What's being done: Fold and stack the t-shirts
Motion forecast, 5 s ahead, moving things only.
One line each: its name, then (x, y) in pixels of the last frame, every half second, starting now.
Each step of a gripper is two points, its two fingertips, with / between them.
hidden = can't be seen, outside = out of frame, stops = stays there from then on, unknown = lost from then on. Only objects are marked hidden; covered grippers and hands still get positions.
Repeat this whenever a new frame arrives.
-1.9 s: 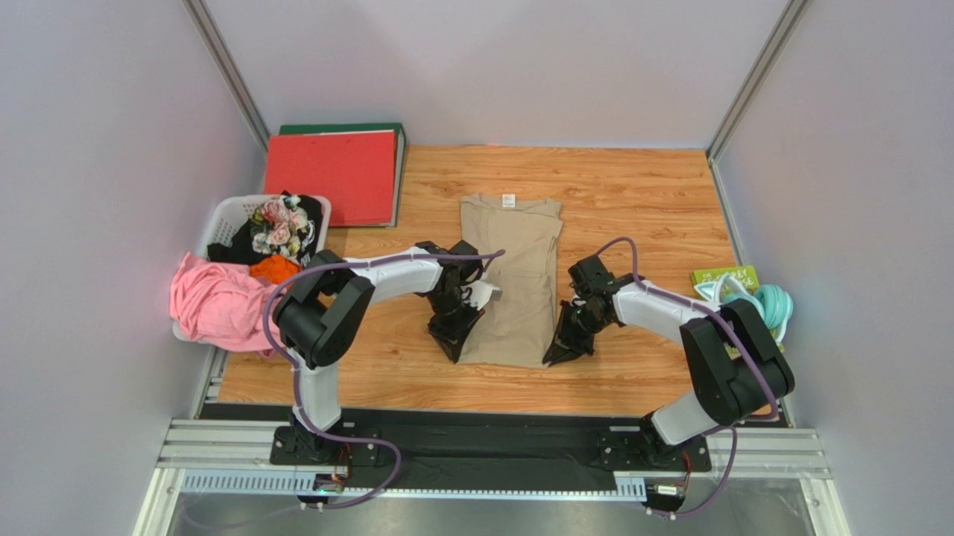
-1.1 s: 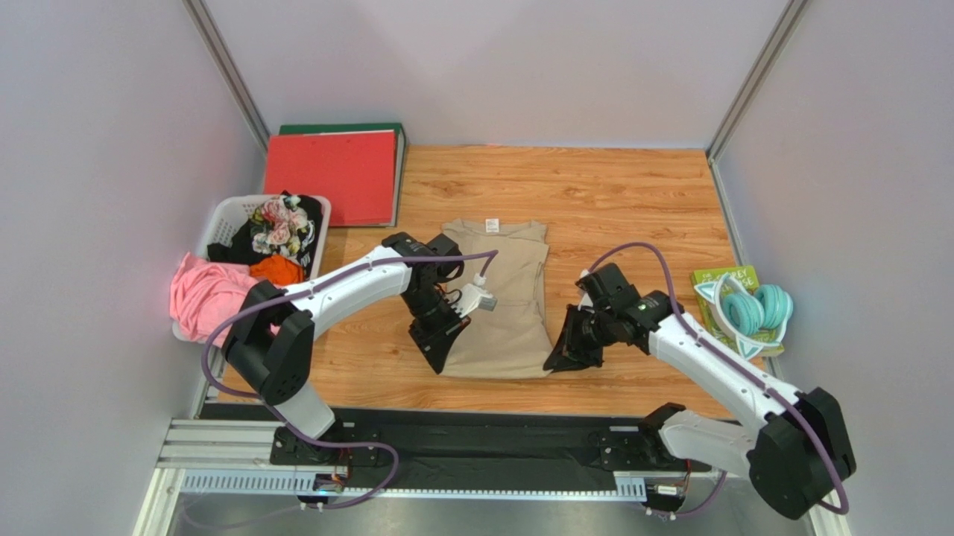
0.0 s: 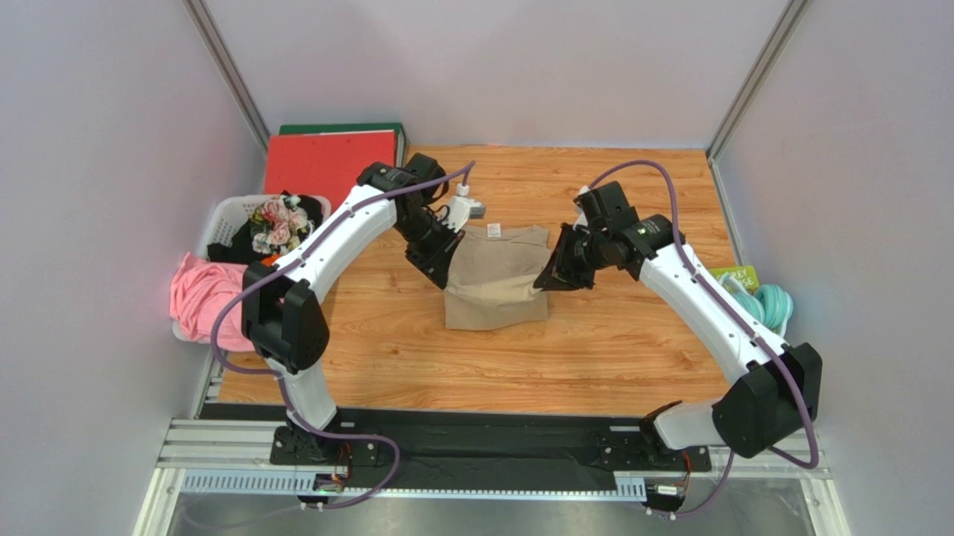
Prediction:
tan t-shirt: (498, 278) (493, 275) (498, 271) (497, 264) stops
robot's left gripper: (445, 287)/(445, 287) (450, 261)/(450, 261) (452, 252)/(452, 252) (448, 239)/(448, 239) (455, 225)/(455, 225) (449, 219)/(455, 222) (431, 211)/(443, 216) (428, 239)/(439, 245) (453, 257)/(463, 261) (470, 287)/(478, 291) (460, 261)/(469, 264)
robot's right gripper: (539, 286)/(539, 286) (531, 262)/(531, 262) (533, 244)/(533, 244) (531, 229)/(531, 229) (536, 227)/(536, 227) (533, 226)/(540, 232) (552, 207)/(564, 216) (471, 203)/(478, 216) (498, 212)/(504, 226) (504, 210)/(511, 224) (518, 174)/(527, 187)

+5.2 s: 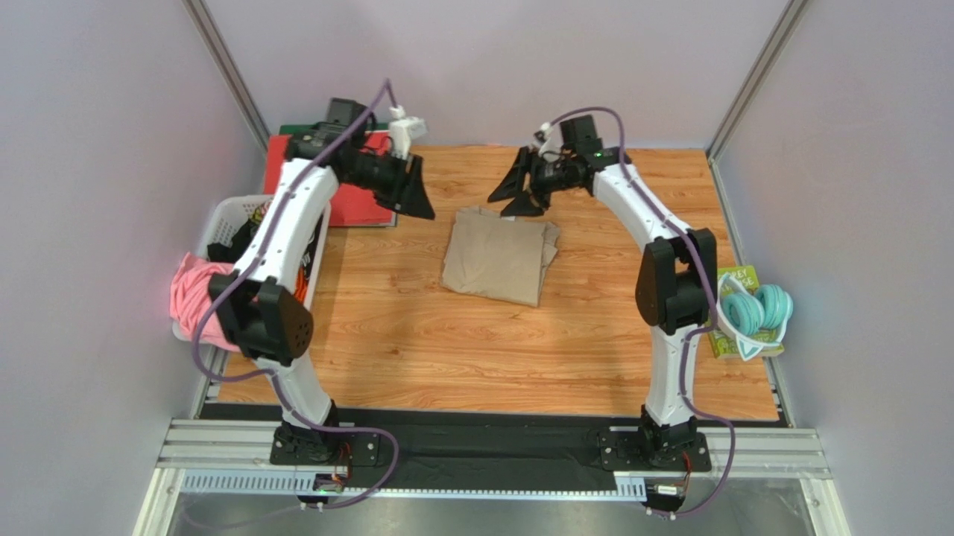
robot's left gripper: (428, 214)/(437, 218) (404, 228)/(413, 230) stops
robot's right gripper: (489, 200)/(501, 213) (447, 256)/(460, 267) (451, 274)/(462, 285) (439, 268)/(451, 280) (434, 283)/(446, 295) (426, 265)/(439, 276) (433, 266)/(445, 278) (455, 218)/(464, 232) (462, 225)/(471, 238) (552, 194)/(559, 211) (558, 221)/(567, 238)

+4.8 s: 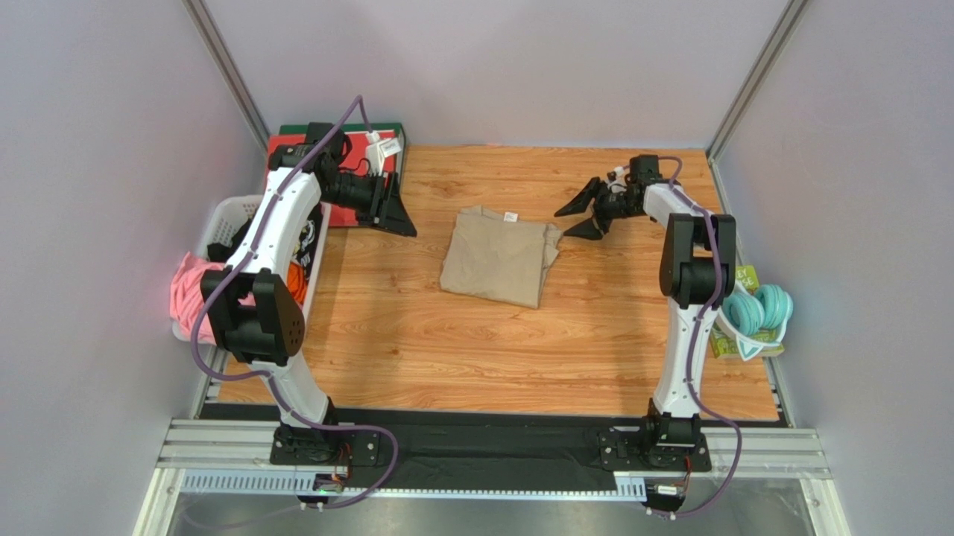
tan t-shirt: (498, 258) (498, 258) (498, 258) (493, 259) (504, 248) (573, 209) (621, 211) (635, 216) stops
robot's right gripper: (557, 215)/(565, 232) (559, 226)/(567, 244) (544, 230)/(553, 247) (534, 244)/(539, 249) (539, 235)/(539, 235) (631, 216)/(631, 216) (669, 233)/(669, 233) (676, 222)/(684, 238) (634, 163)/(646, 178) (586, 221)/(600, 232) (589, 213)/(603, 224)

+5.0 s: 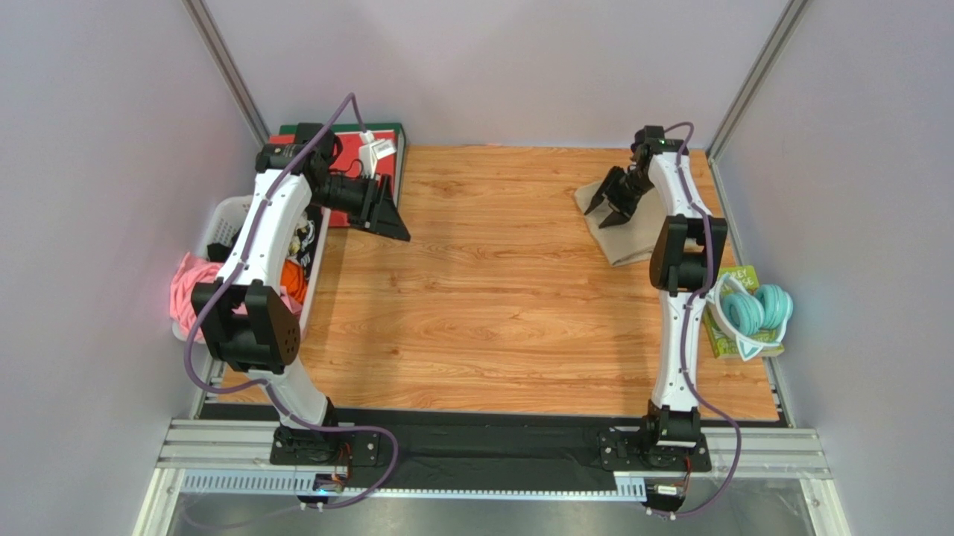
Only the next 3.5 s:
tan t-shirt: (635, 216) (644, 210) (659, 207) (667, 205) stops
robot's left gripper: (403, 236)/(410, 237) (402, 237)/(409, 238) (400, 239)/(408, 241) (400, 240)/(407, 242) (385, 232)/(395, 238) (357, 264)/(371, 271) (326, 250)/(367, 262) (324, 250)/(366, 262)
robot's right gripper: (589, 215)/(603, 226) (595, 209)/(605, 222) (622, 198)/(631, 213) (621, 189)/(631, 206) (595, 131)/(613, 148) (596, 267)/(600, 267) (598, 260)/(636, 267) (593, 261)/(633, 266)

